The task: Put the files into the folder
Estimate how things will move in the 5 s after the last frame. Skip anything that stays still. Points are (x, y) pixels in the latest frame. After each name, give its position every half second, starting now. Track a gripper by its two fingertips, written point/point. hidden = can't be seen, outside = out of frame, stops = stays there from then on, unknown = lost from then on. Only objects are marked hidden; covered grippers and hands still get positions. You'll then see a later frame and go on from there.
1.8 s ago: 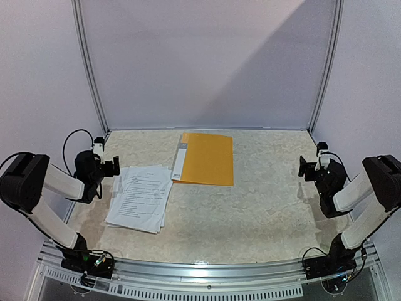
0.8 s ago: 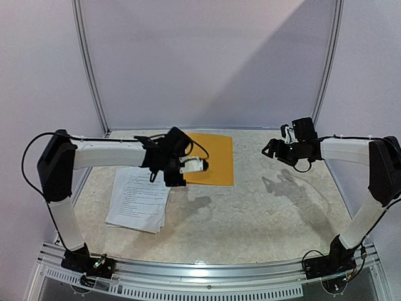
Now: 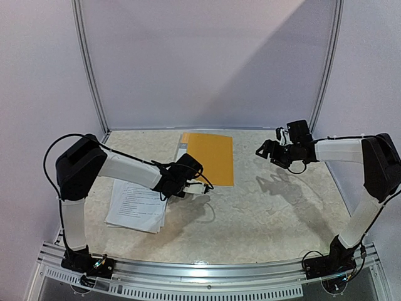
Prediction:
orange folder: (204, 159) (205, 157) (206, 155) (207, 153) (207, 151) (207, 151) (215, 154) (256, 157) (246, 161) (234, 166) (233, 168)
robot's left gripper: (184, 171)/(179, 186) (186, 169)/(183, 181) (184, 172)/(184, 172) (186, 155)/(186, 155) (184, 157)/(184, 157) (184, 157)/(184, 157) (184, 152)/(183, 174) (159, 146)/(168, 160) (157, 150)/(173, 155) (153, 152)/(169, 152) (153, 164)/(169, 163)
robot's right gripper: (256, 153)/(270, 161) (254, 154)/(267, 163) (250, 155)/(263, 164) (243, 163)/(254, 175) (229, 156)/(235, 169) (222, 152)/(225, 160) (228, 158)/(228, 158) (269, 151)/(269, 151) (251, 152)/(251, 152) (206, 202)/(215, 191) (193, 203)/(205, 191)

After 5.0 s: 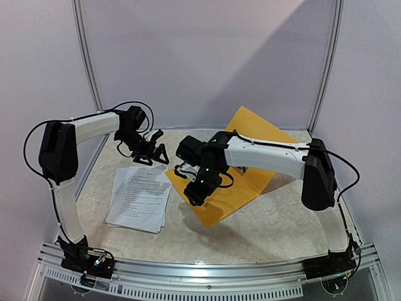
orange folder: (233, 168) (231, 169) (231, 170) (231, 171) (231, 172) (232, 184) (234, 196) (236, 203) stops
robot's left gripper: (153, 164)/(169, 163) (171, 171)/(185, 179) (169, 173)/(182, 184) (170, 173)/(183, 185) (170, 173)/(183, 185) (168, 173)/(181, 187) (171, 172)/(184, 186) (190, 179)/(200, 197) (206, 171)/(214, 190) (167, 161)/(180, 174) (123, 176)/(139, 176)
robot's right gripper: (193, 203)/(205, 191) (242, 134)/(262, 132) (269, 146)/(289, 147) (272, 157)/(290, 165) (276, 157)/(287, 168) (283, 166)/(283, 166) (296, 197)/(296, 198) (307, 202)/(317, 215) (301, 162)/(315, 169) (258, 174)/(271, 176) (251, 179)/(265, 181)

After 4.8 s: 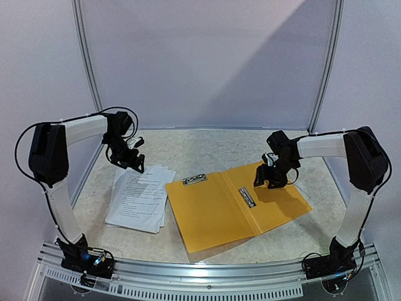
robot's left gripper: (127, 168)/(143, 172) (131, 174)/(146, 174) (176, 181)/(185, 187) (212, 186)/(221, 193) (217, 192)/(228, 199) (218, 191)/(228, 198) stops
robot's right gripper: (254, 185)/(268, 188) (229, 168)/(243, 167) (239, 186)/(248, 185) (252, 208)/(257, 208) (249, 205)/(251, 206) (249, 204)/(250, 204) (251, 204)/(252, 204) (248, 205)/(248, 205) stops

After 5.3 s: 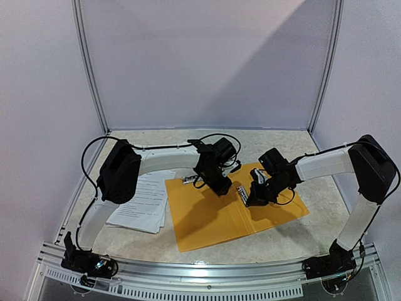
robot's right gripper: (249, 206)/(249, 206) (249, 205)/(249, 205) (251, 198)/(251, 198) (250, 193)/(250, 193) (244, 188)/(247, 189) (243, 183)/(247, 185) (252, 176)/(257, 169) (252, 201)/(249, 187) (244, 193)/(241, 182) (243, 190)/(242, 187) (242, 187)/(242, 187)

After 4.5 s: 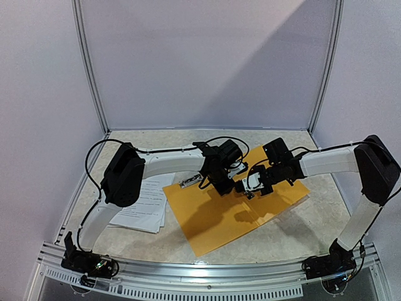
orange folder: (233, 198) (236, 202) (239, 206) (237, 207) (235, 203) stops
robot's left gripper: (223, 187)/(229, 195) (224, 186)/(231, 196) (214, 189)/(220, 204) (193, 191)/(198, 206) (192, 194)/(195, 210) (193, 194)/(196, 210) (196, 191)/(199, 208) (186, 172)/(192, 188) (118, 174)/(131, 180) (102, 194)/(115, 196) (102, 194)/(115, 195)
robot's right gripper: (243, 190)/(242, 187) (242, 187)/(242, 187) (246, 191)/(246, 191) (241, 189)/(241, 189) (236, 185)/(236, 183) (235, 179)/(237, 173) (232, 171)/(237, 162) (226, 122)/(244, 107) (193, 126)/(203, 128) (156, 187)/(166, 190) (157, 194)/(164, 197)

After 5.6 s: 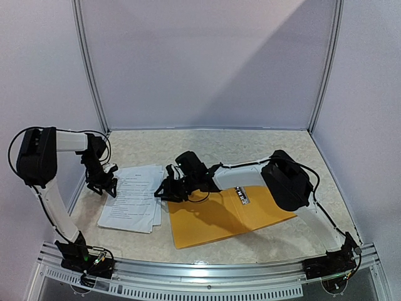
white printed sheet: (132, 199) (132, 199) (132, 199) (132, 199) (129, 198) (128, 196) (138, 195) (200, 182) (261, 169) (281, 180) (282, 184)
robot's left gripper: (103, 194)/(116, 196) (103, 194)/(116, 197) (107, 193)/(119, 197) (107, 193)/(120, 197) (107, 193)/(120, 197) (107, 193)/(120, 197) (107, 193)/(120, 197) (107, 155)/(120, 160) (151, 167)/(161, 177) (168, 194)/(176, 207) (166, 193)/(175, 207)
robot's right gripper: (155, 195)/(161, 198) (158, 186)/(166, 188) (153, 187)/(160, 190) (152, 194)/(158, 198) (148, 194)/(152, 198) (141, 190)/(144, 193) (144, 195)/(144, 195) (162, 162)/(162, 162) (278, 146)/(278, 146) (280, 166)/(280, 166) (284, 168)/(284, 168)

